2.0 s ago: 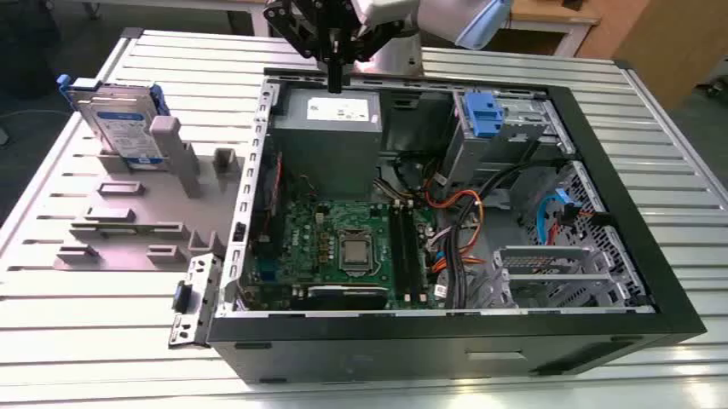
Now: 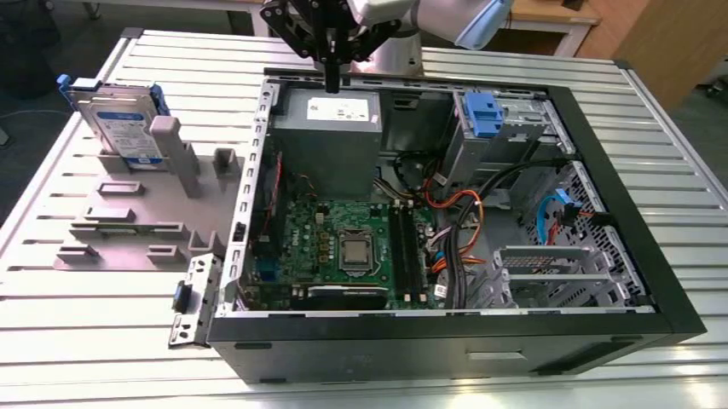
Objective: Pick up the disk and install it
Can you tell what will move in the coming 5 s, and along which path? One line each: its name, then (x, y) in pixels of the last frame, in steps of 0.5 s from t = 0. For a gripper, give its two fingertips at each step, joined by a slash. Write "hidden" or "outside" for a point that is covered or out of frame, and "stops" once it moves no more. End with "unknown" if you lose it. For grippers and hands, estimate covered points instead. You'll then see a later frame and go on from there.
gripper: (337, 89)/(336, 89) (333, 89)/(332, 89) (331, 89)/(331, 89) (330, 89)/(330, 89) (330, 89)/(329, 89) (328, 89)/(328, 89) (326, 89)/(326, 89) (323, 89)/(323, 89) stops

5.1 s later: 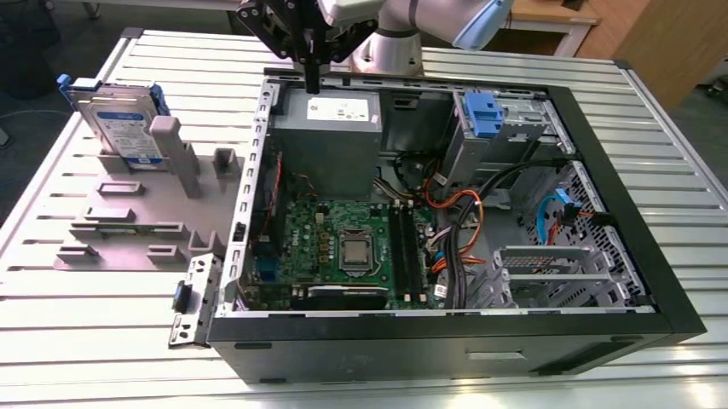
gripper: (318, 90)/(318, 90) (317, 90)/(317, 90) (316, 90)/(316, 90) (315, 90)/(315, 90) (312, 91)/(312, 91) (311, 91)/(311, 91) (310, 91)/(310, 91) (308, 91)/(308, 91) stops

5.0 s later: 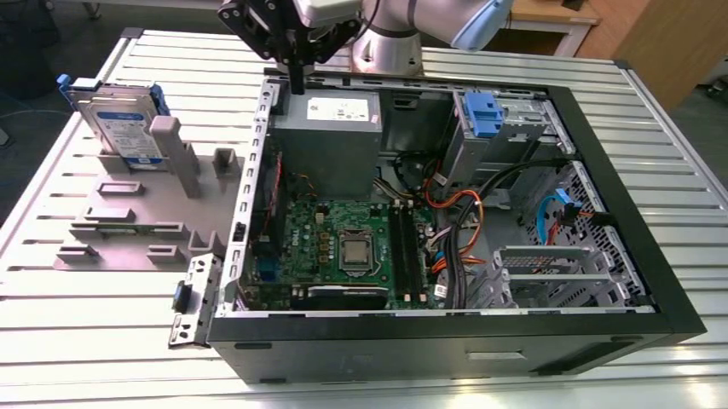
gripper: (304, 91)/(303, 91) (302, 91)/(302, 91) (300, 91)/(299, 91) (298, 91)/(297, 91) (296, 91)/(296, 91) (294, 91)/(294, 91) (292, 91)/(292, 90) (290, 90)/(290, 90) (289, 90)/(288, 90) (288, 90)/(288, 90) (281, 90)/(281, 90)

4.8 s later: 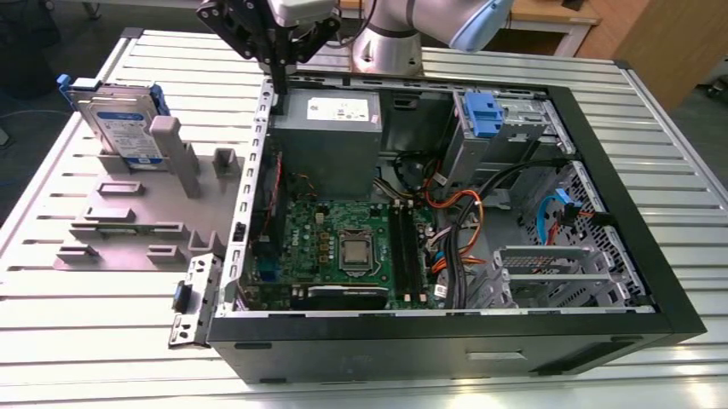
gripper: (287, 90)/(287, 90) (278, 90)/(277, 90) (276, 90)/(276, 90) (276, 90)/(275, 90) (273, 90)/(273, 90) (272, 90)/(272, 90) stops

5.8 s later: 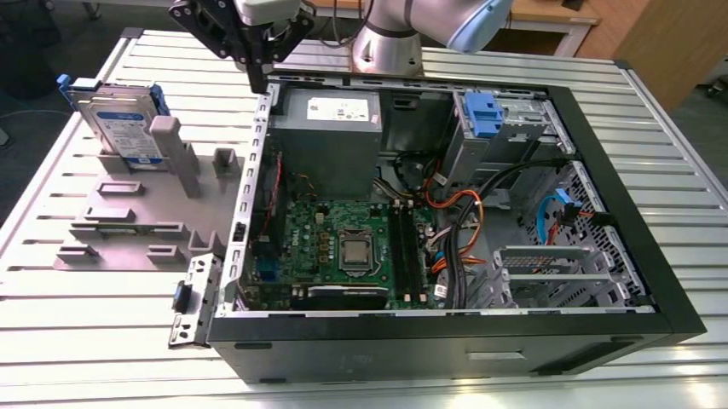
gripper: (265, 90)/(265, 90) (260, 90)/(259, 90) (253, 89)/(252, 89) (249, 89)/(249, 89) (249, 89)/(249, 89) (249, 90)/(249, 90) (243, 89)/(243, 89) (235, 88)/(235, 88) (236, 83)/(236, 83) (232, 79)/(231, 79) (211, 78)/(211, 78)

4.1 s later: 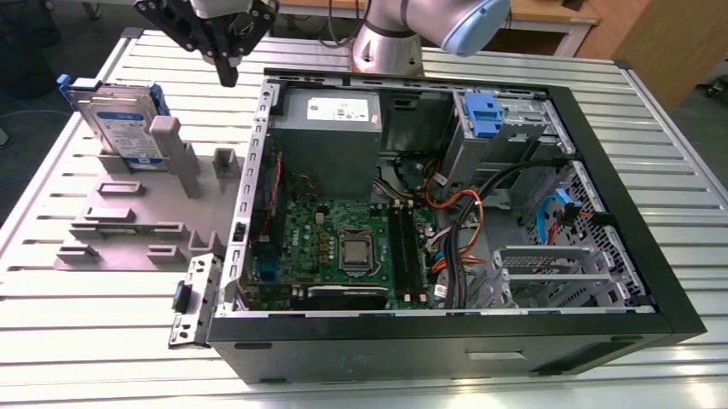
gripper: (236, 82)/(236, 82) (228, 79)/(227, 79) (207, 78)/(207, 78) (192, 78)/(192, 78) (187, 78)/(187, 78) (187, 78)/(186, 78) (186, 78)/(185, 77) (186, 78)/(185, 77) (185, 77)/(185, 77) (179, 77)/(179, 77) (168, 77)/(167, 77)

